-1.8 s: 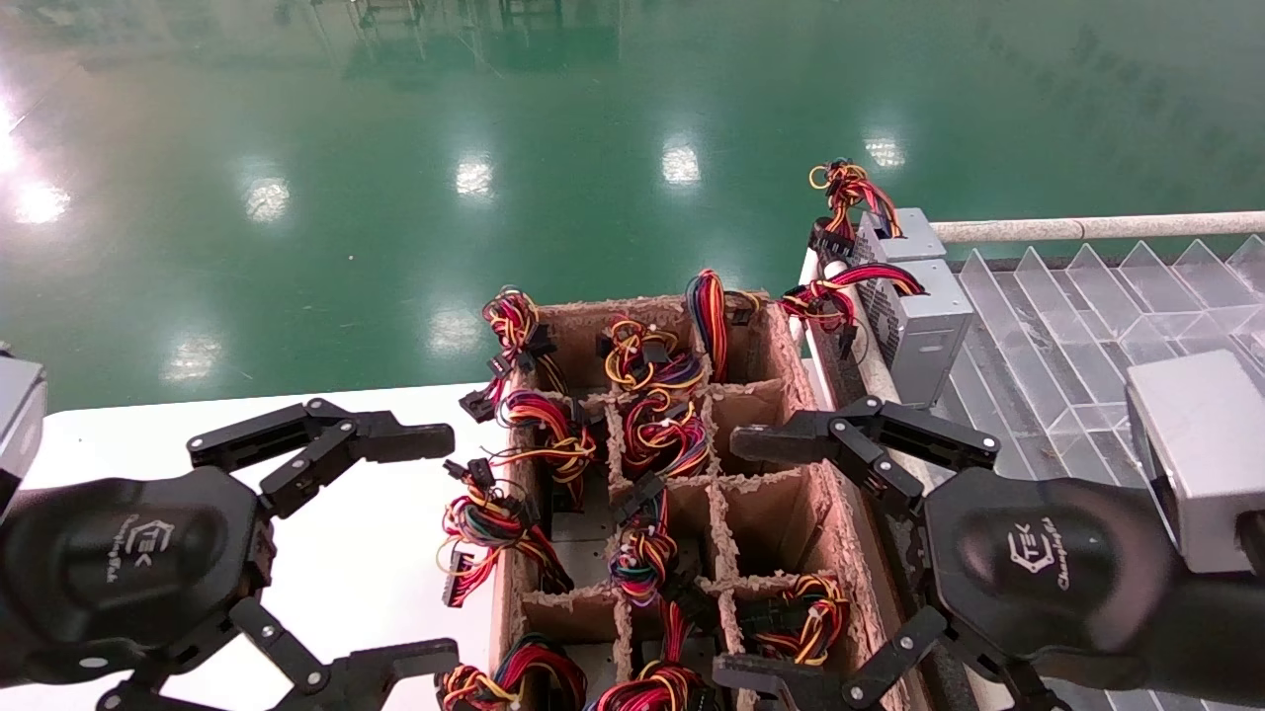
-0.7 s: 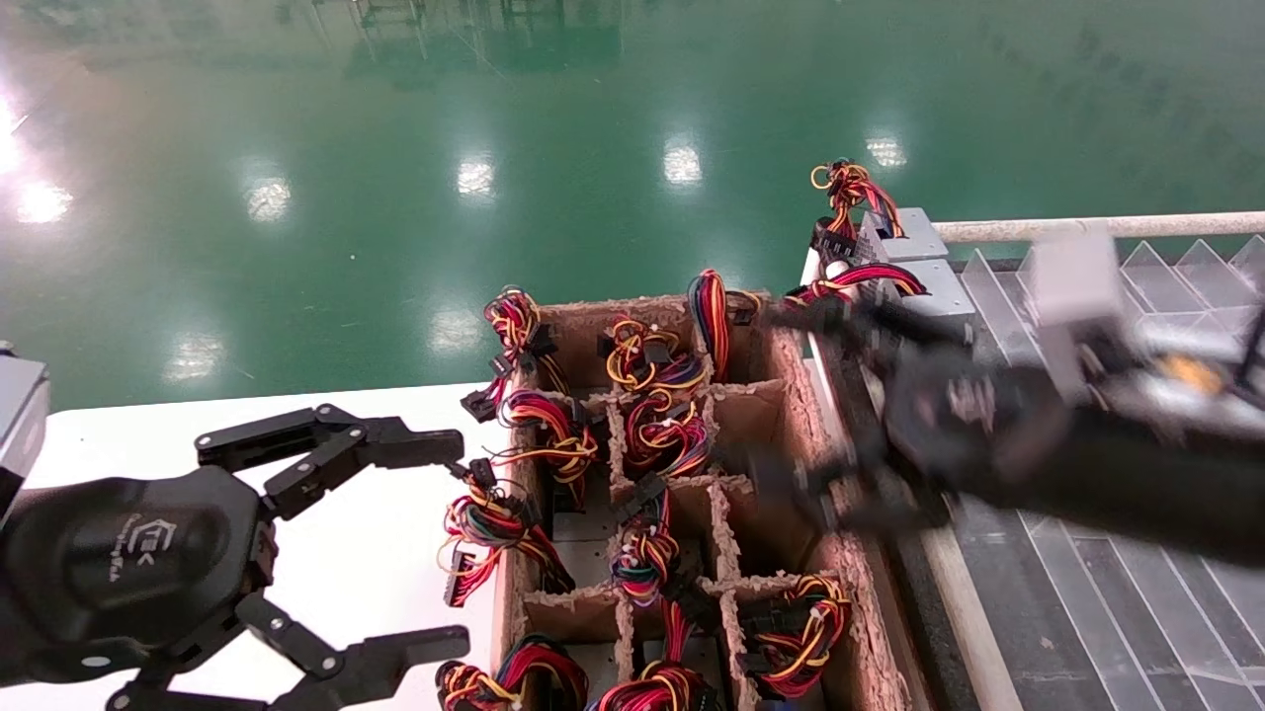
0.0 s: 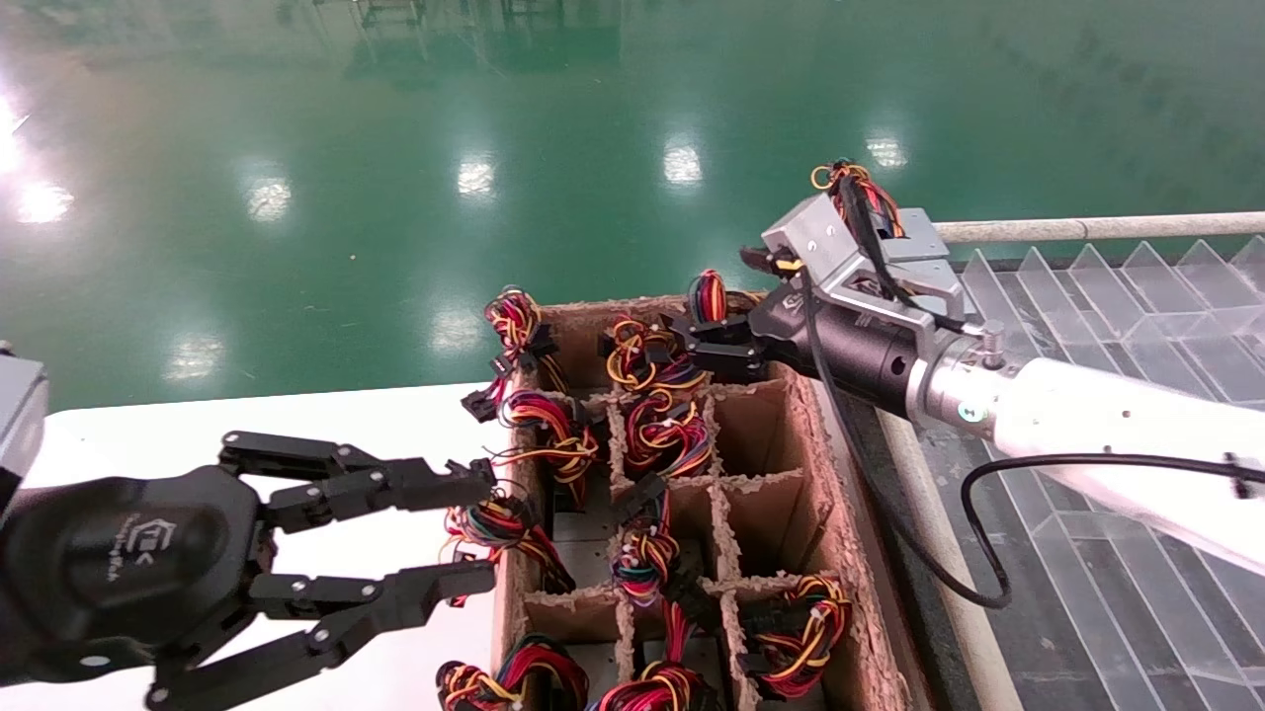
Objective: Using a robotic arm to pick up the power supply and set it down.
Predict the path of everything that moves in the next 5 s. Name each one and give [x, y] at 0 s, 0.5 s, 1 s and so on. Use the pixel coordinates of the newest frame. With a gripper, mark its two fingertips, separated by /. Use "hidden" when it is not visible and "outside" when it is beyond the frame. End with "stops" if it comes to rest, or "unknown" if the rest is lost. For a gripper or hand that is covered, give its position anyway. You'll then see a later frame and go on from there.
gray power supply with colored cables: [729, 361] [729, 361] [729, 361] [729, 361] [729, 361] [733, 354] [761, 229] [937, 122] [1038, 119] [1030, 188] [997, 215]
robot's left gripper: [485, 593]/[482, 489] [493, 553]/[492, 522] [493, 542]/[493, 532] stops
robot's right gripper: [693, 338]/[750, 287] [697, 341]/[751, 299] [693, 340]/[733, 308] [705, 336]/[722, 322] [714, 322]/[720, 317] [721, 274]/[726, 269] [792, 22]/[799, 13] outside outside [1101, 20]/[1109, 13] [1063, 63]/[1070, 57]

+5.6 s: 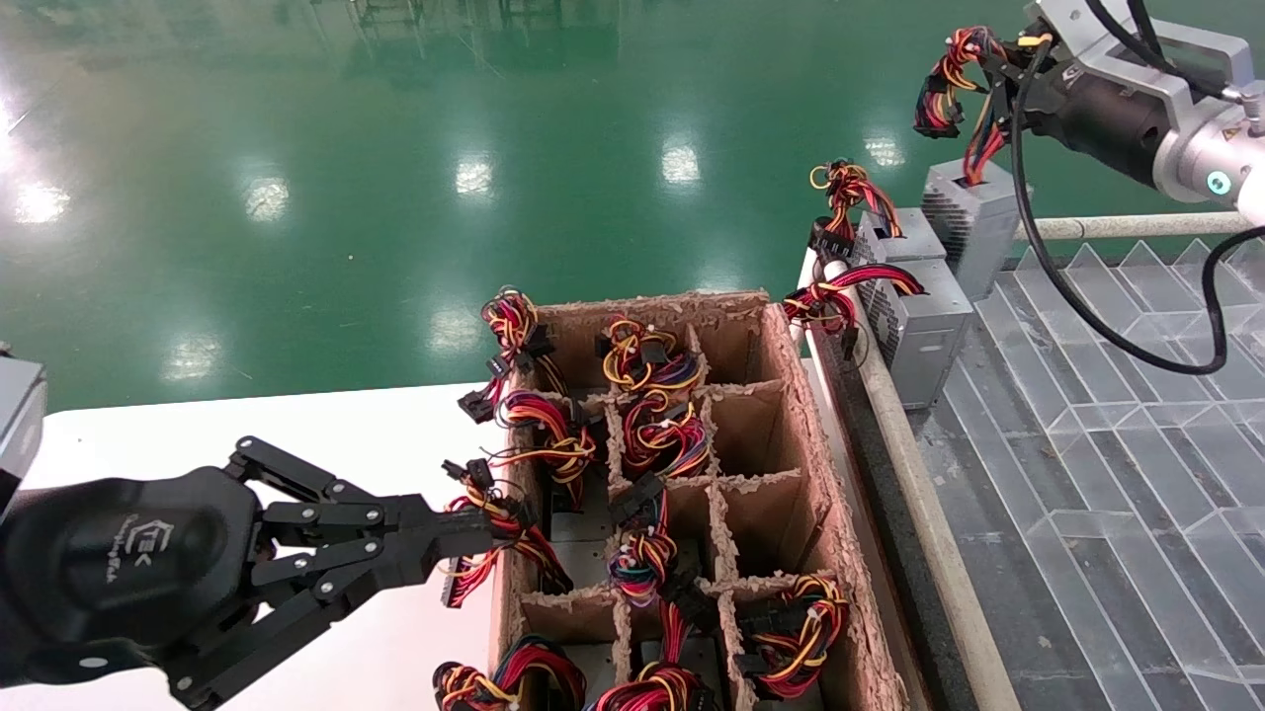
robot's left gripper: [493, 542]/[493, 532] [493, 542]/[493, 532] [493, 542]/[493, 532] [493, 542]/[493, 532] [493, 542]/[493, 532] [493, 542]/[493, 532] [493, 542]/[493, 532] [493, 546]/[493, 529] [491, 573]/[488, 505] [473, 624]/[469, 467] [456, 654]/[454, 450]
robot's right gripper: [1002, 67]/[1008, 62] [1004, 71]/[1011, 66] [975, 103]/[982, 99] [960, 118]/[967, 112] [945, 100]/[967, 82] [881, 160]/[928, 118] [817, 248]/[873, 189] [768, 361]/[814, 280] [755, 574]/[772, 430] outside/[769, 523] [768, 689]/[769, 502]

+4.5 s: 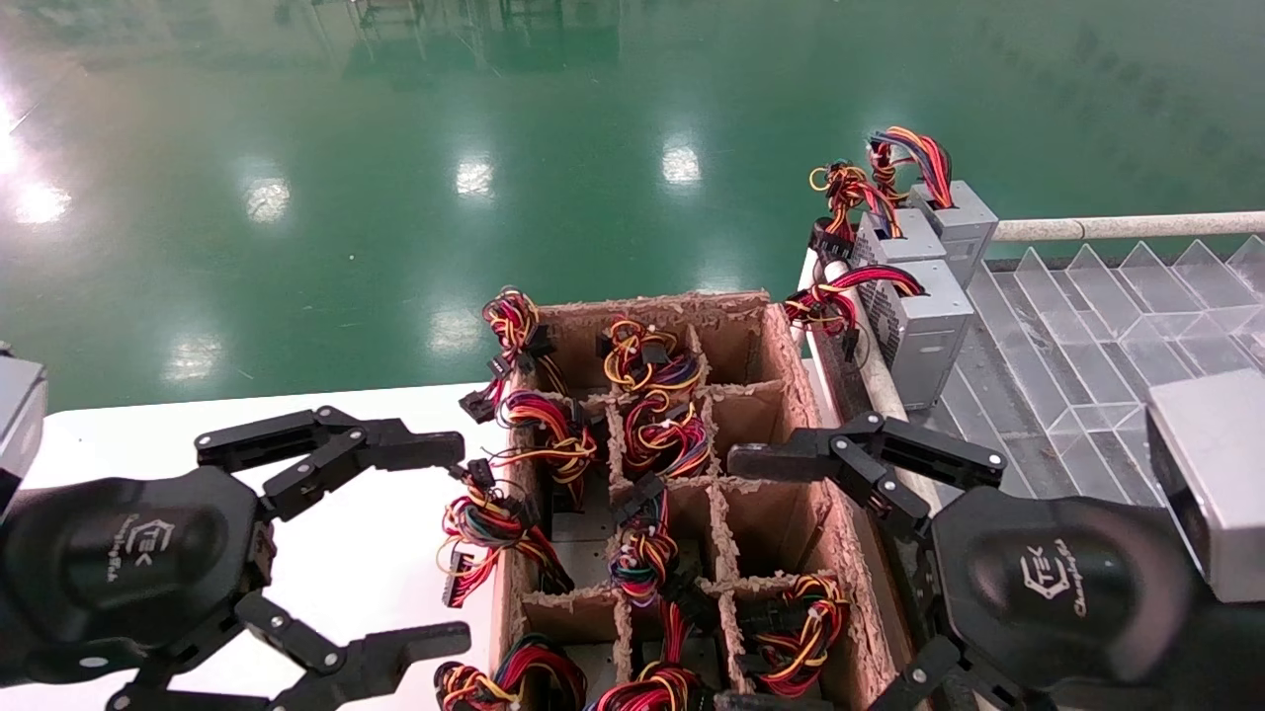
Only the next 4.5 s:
robot's left gripper: [473, 624]/[469, 467] [456, 654]/[454, 450] stops
robot's right gripper: outside/[769, 523] [768, 689]/[769, 502] [767, 679]/[769, 497] stops

